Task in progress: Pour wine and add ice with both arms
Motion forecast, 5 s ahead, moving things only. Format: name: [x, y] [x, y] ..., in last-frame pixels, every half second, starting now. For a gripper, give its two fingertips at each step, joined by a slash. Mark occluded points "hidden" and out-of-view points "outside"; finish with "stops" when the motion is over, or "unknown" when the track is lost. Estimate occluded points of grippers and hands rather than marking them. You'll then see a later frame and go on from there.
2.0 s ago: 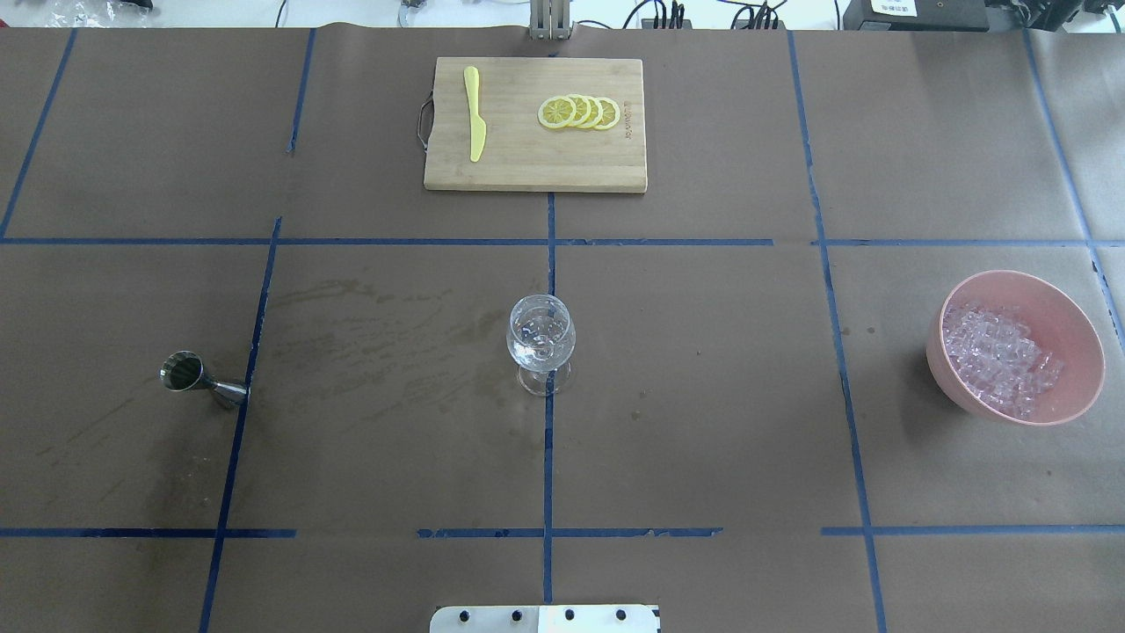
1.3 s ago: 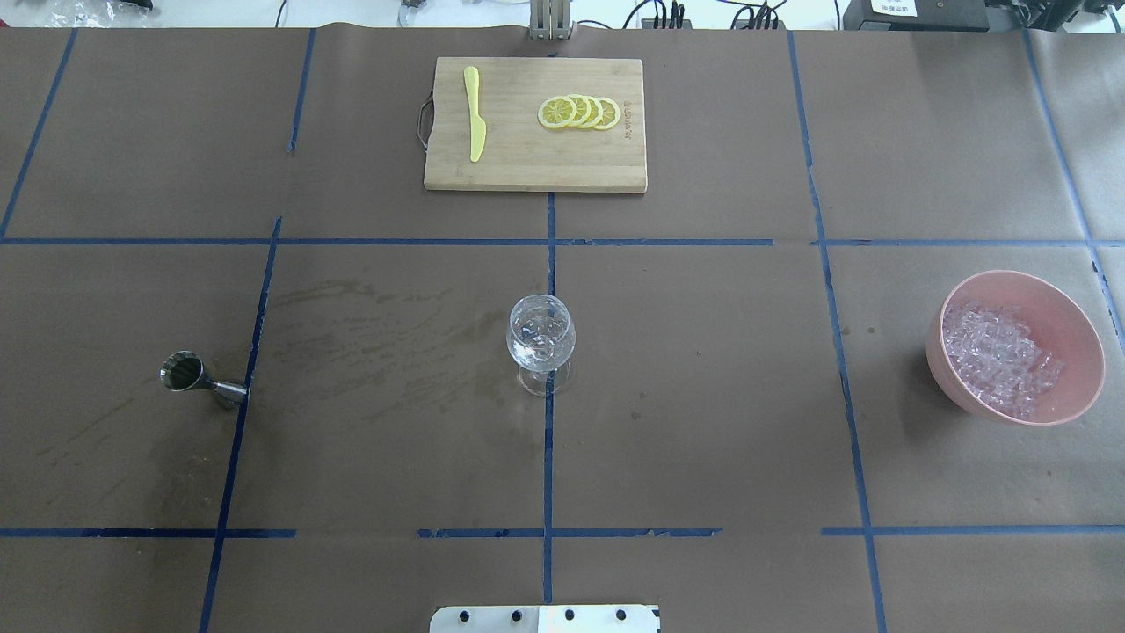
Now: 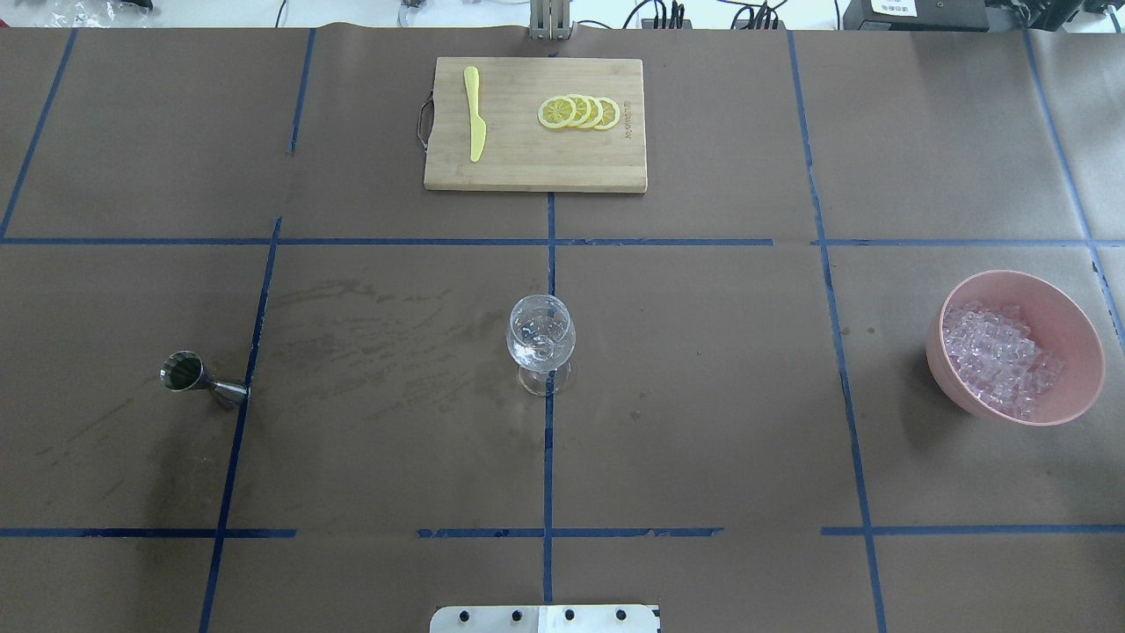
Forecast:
robot's left gripper: outside outside outside [9, 197]/[72, 226] [109, 266]/[176, 285] [134, 329]/[205, 344] [140, 354]/[212, 368] [164, 369]/[233, 381] [175, 376]/[240, 386] [194, 374]/[238, 381] [202, 373]/[233, 378]

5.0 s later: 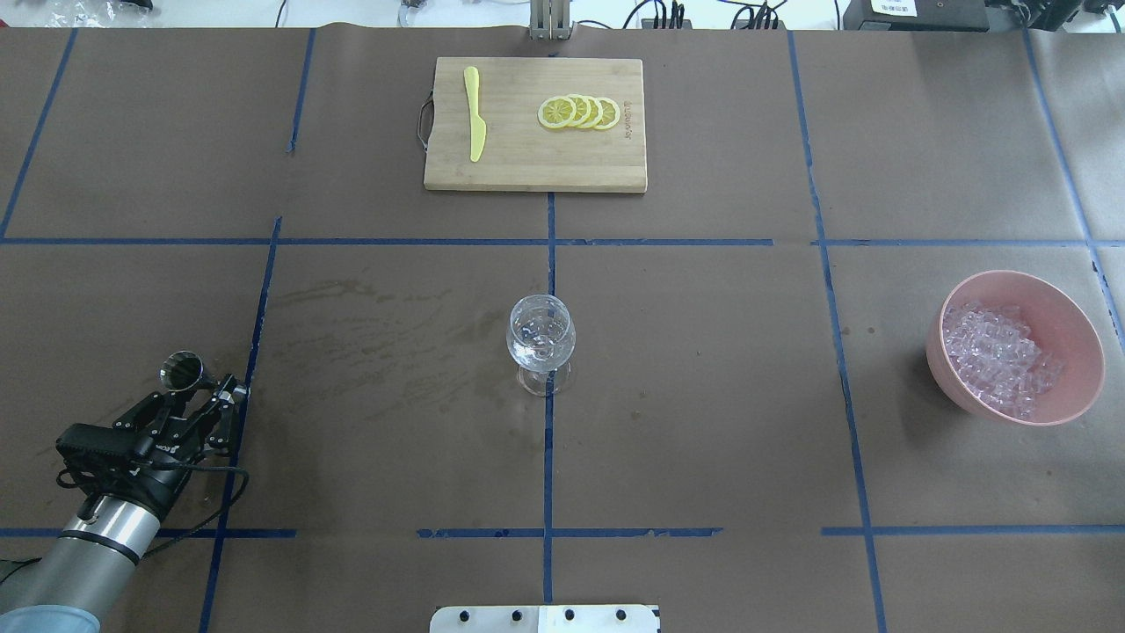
steel jigger: [202, 378] [202, 378] [202, 375] [211, 365] [220, 355] [254, 342] [307, 329] [385, 317] [451, 308] [479, 305] [484, 298]
robot's left gripper: [202, 373]/[233, 378] [202, 373]/[233, 378] [210, 372]/[225, 374] [210, 368]/[225, 370] [218, 352]/[233, 357] [261, 332]/[277, 338] [315, 316]/[331, 323] [400, 298]/[416, 306] [445, 292]/[462, 301] [467, 287]/[482, 297] [471, 281]/[484, 293]

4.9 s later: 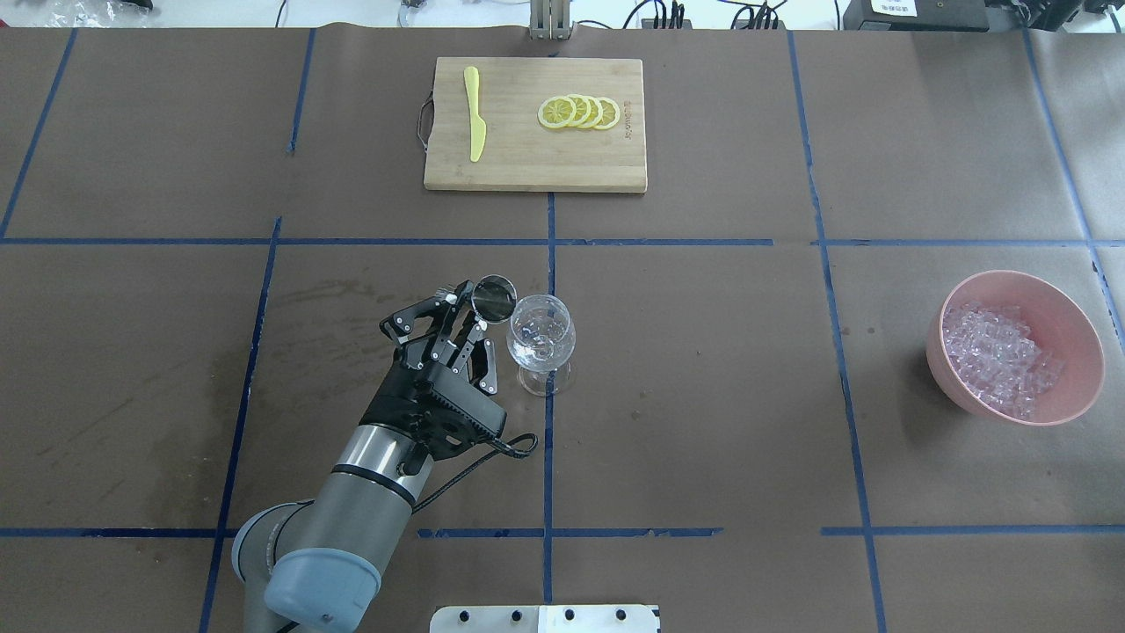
steel jigger: [483, 301] [486, 291] [476, 283] [475, 282] [480, 279] [485, 275] [486, 268] [473, 256] [440, 251] [341, 278] [199, 315]
robot's left gripper: [469, 283]/[483, 294] [477, 269]/[489, 281] [470, 260]/[479, 272] [470, 258]/[476, 271] [477, 256]/[480, 268] [486, 253]/[486, 264] [490, 247]/[488, 258] [476, 224]/[479, 237] [435, 224]/[443, 237] [343, 248]/[353, 260] [205, 286]/[220, 299]

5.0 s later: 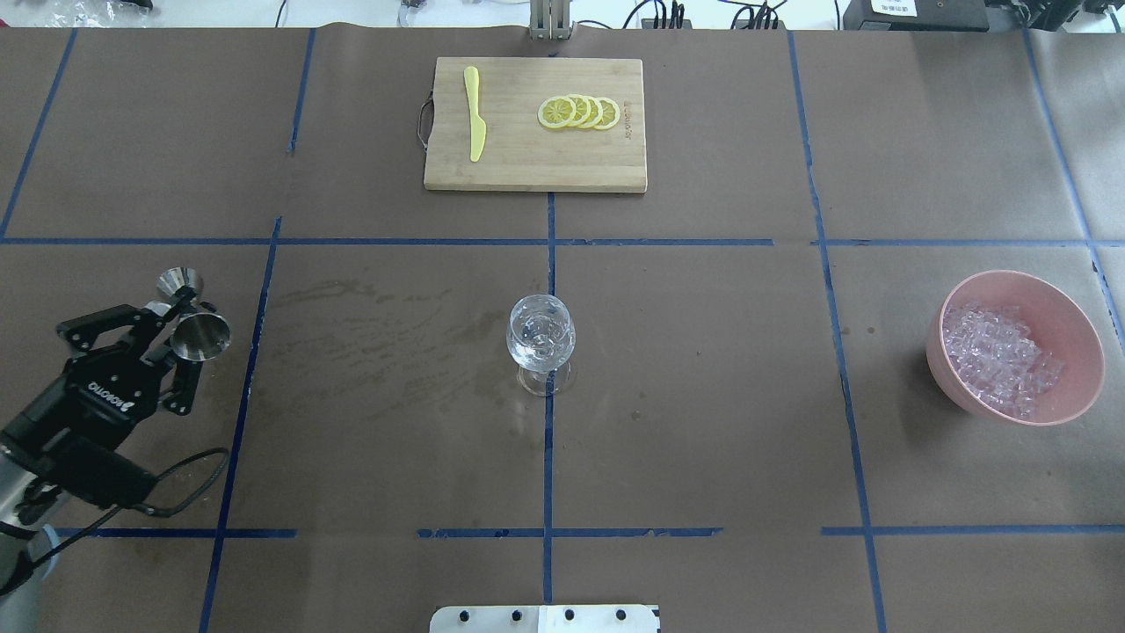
steel jigger: [193, 316] [129, 343] [126, 350] [136, 360] [175, 371] [174, 365] [186, 362] [191, 362] stops
robot's left gripper: [200, 287]/[216, 300] [138, 323]/[154, 337] [143, 337]/[157, 349] [152, 354]/[165, 362] [189, 367]/[201, 373] [186, 362]/[199, 368] [199, 359]/[212, 364] [204, 358]/[217, 364] stops

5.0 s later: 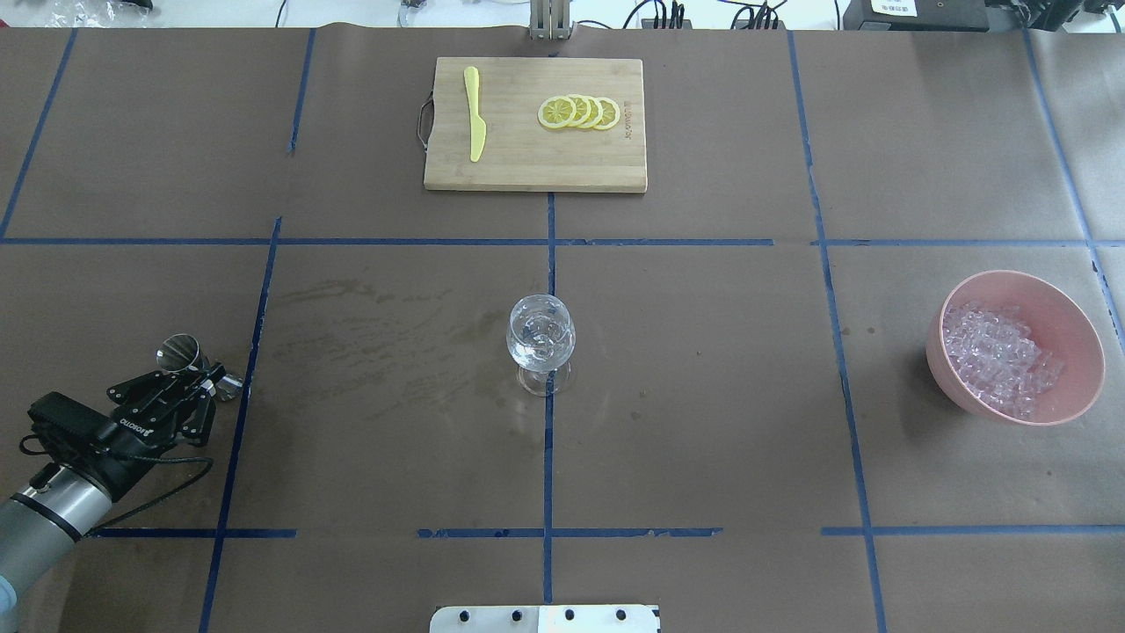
robot's left gripper: [210, 361]/[223, 367] [200, 359]/[230, 373] [176, 349]/[233, 374] [155, 312]/[215, 338] [125, 248]/[187, 280] [35, 154]/[100, 196] outside outside outside outside outside

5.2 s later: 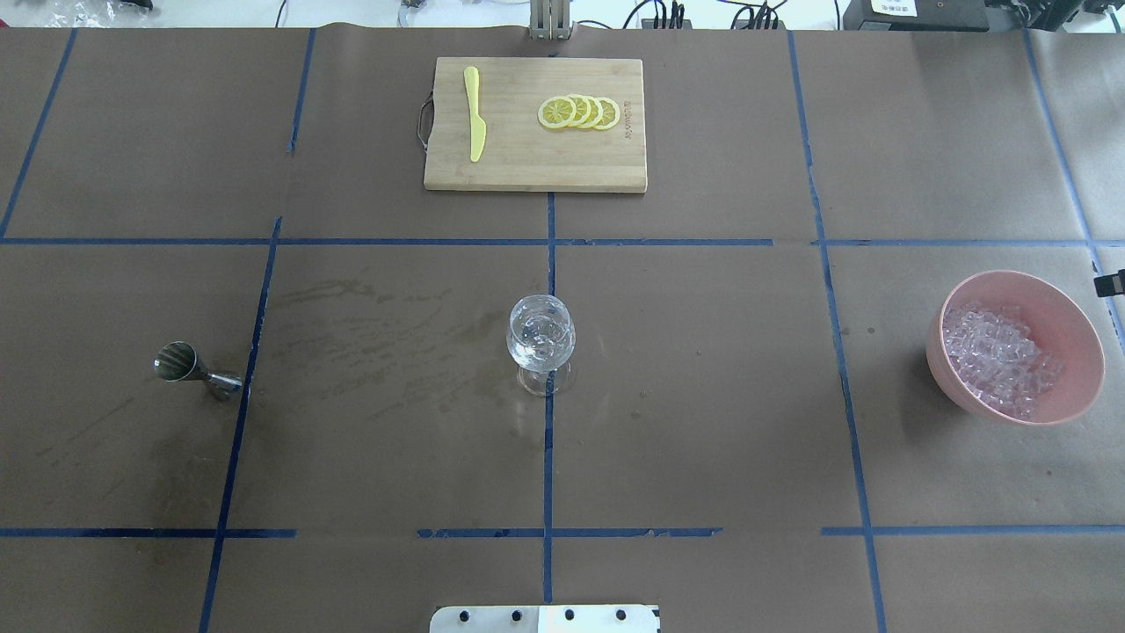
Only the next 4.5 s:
clear ice cube: [1009, 364] [1009, 364] [1009, 364] [1009, 364] [1009, 364] [1009, 364] [1005, 362] [967, 328] [895, 250] [749, 246]
robot's right gripper: [1098, 289]/outside [1020, 326]/[1081, 309] [993, 352]/[1043, 334] [992, 360]/[1034, 339] [995, 360]/[1031, 344] [996, 359]/[1028, 346] [996, 355]/[1015, 347] [978, 337]/[997, 329] [885, 251]/[907, 243] [728, 234]/[755, 229]

